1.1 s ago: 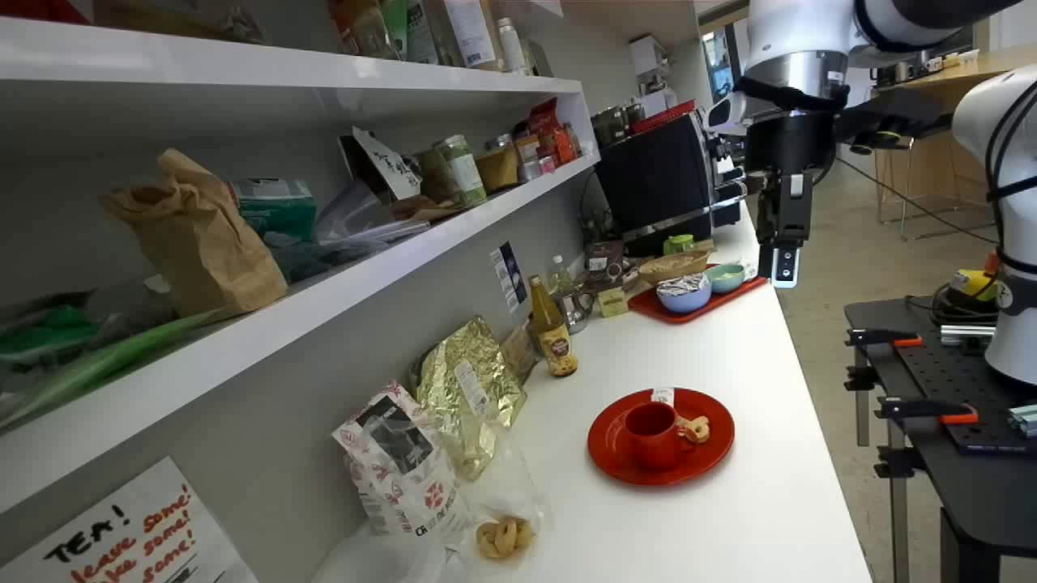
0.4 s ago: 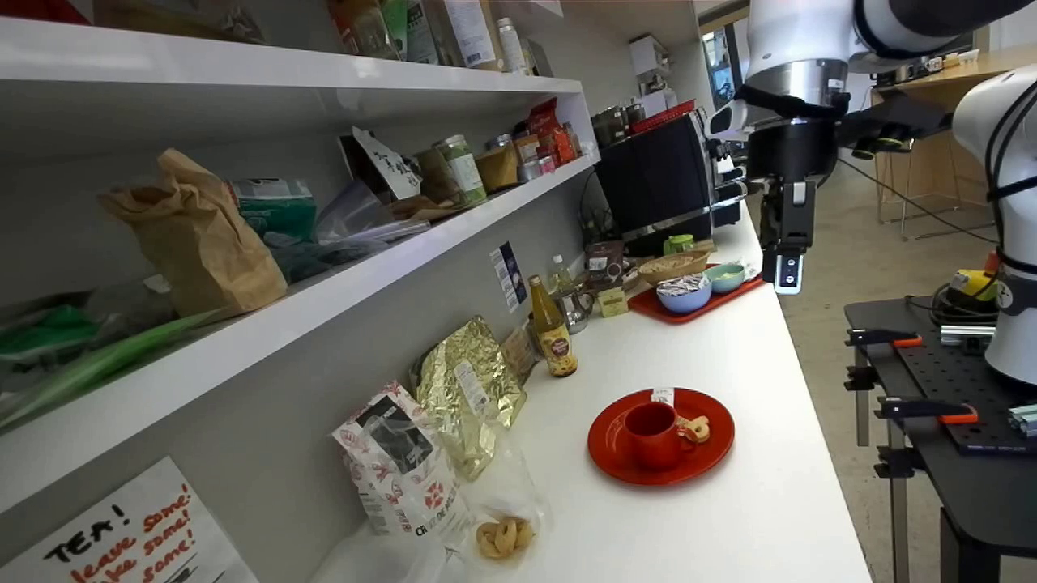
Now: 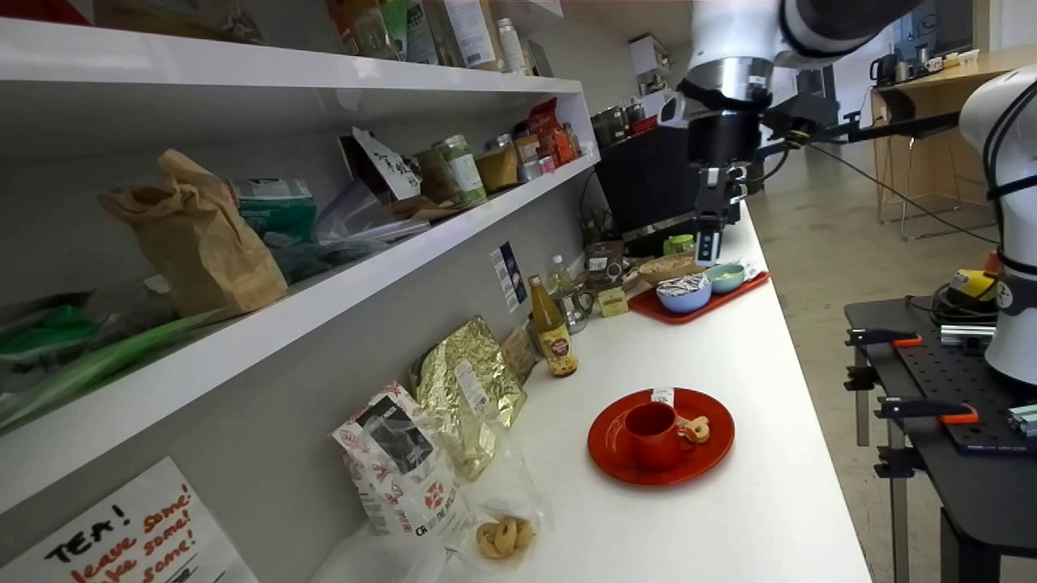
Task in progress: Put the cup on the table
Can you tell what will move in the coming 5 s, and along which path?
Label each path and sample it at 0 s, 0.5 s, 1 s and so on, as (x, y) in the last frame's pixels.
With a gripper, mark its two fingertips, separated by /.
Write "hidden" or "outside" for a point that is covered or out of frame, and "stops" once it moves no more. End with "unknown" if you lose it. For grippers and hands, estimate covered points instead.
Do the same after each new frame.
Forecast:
red mug: (655, 436) (655, 436) (655, 436) (655, 436) (655, 436) (655, 436) (655, 436) (657, 437) (655, 433) (631, 397) (633, 360)
gripper: (707, 259)/(703, 266) (665, 300)/(648, 316) (687, 359)/(671, 382) (676, 360)/(658, 384) (654, 369)/(634, 394) (665, 391)/(646, 418) (673, 399)/(655, 427) (678, 414)/(668, 430) (670, 420)/(669, 422) (646, 396)/(644, 398) (640, 344)/(639, 345)

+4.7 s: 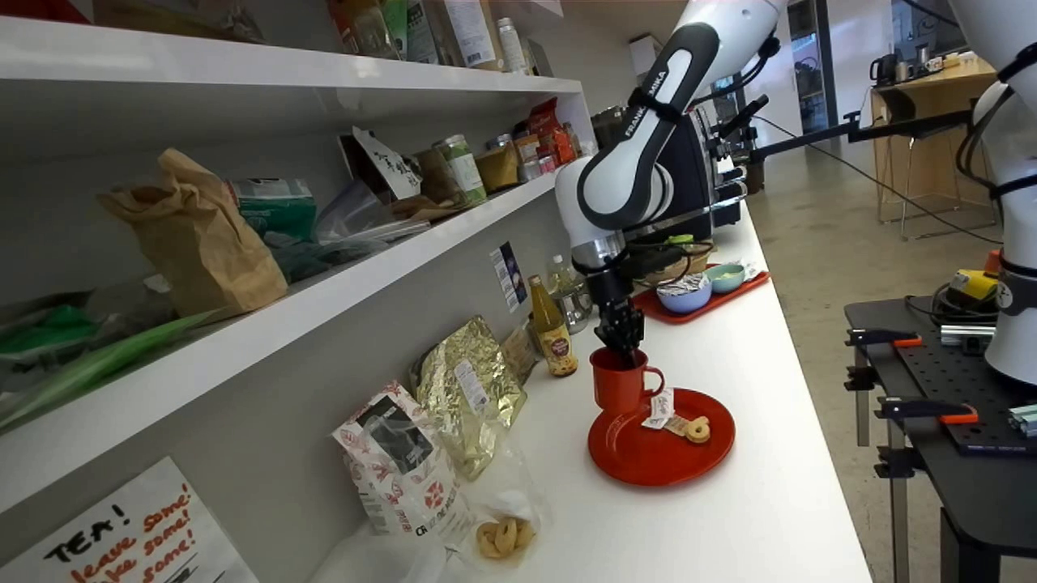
red mug: (621, 381) (643, 343) (675, 332) (699, 328) (707, 336) (716, 350) (725, 364) (730, 372) stops
gripper: (637, 370)/(635, 372) (658, 334)/(656, 336) (701, 328)/(699, 329) (717, 319)/(715, 320) (725, 329)/(722, 330) (736, 346)/(733, 347) (745, 358)/(741, 359) (750, 364)/(747, 365) (758, 365)/(744, 370) (762, 358)/(734, 368) (755, 340)/(717, 352)

